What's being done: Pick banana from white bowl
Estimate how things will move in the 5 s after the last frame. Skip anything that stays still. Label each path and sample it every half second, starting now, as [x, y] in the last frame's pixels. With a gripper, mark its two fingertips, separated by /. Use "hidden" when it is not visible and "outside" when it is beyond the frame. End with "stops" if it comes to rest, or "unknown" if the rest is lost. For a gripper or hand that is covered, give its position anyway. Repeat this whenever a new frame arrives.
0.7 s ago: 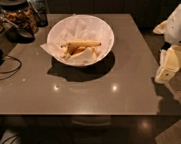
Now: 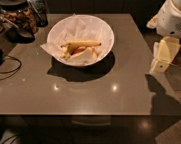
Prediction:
robot gripper: [154, 73]/[148, 26] [144, 64]/[139, 20] [134, 57]/[130, 16] [125, 51]/[121, 11] [115, 45]/[113, 6] [110, 43]/[108, 4] [101, 38]/[100, 4] [94, 36]/[94, 8] [91, 37]/[91, 13] [89, 37]/[89, 17] [87, 38]/[87, 21]

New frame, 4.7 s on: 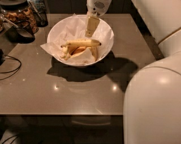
yellow banana: [81, 43] [81, 43] [81, 43] [81, 43] [81, 43] [81, 43] [82, 42] [82, 42] [81, 42] [81, 34] [80, 32]
robot gripper: [88, 37]/[88, 19] [87, 38]/[87, 22] [85, 40]/[86, 25] [84, 42]/[84, 29] [84, 44]/[84, 31] [84, 46]/[84, 34] [84, 46]/[85, 39] [84, 45]/[84, 39] [84, 44]/[84, 39] [83, 37]/[83, 31] [83, 35]/[83, 28]

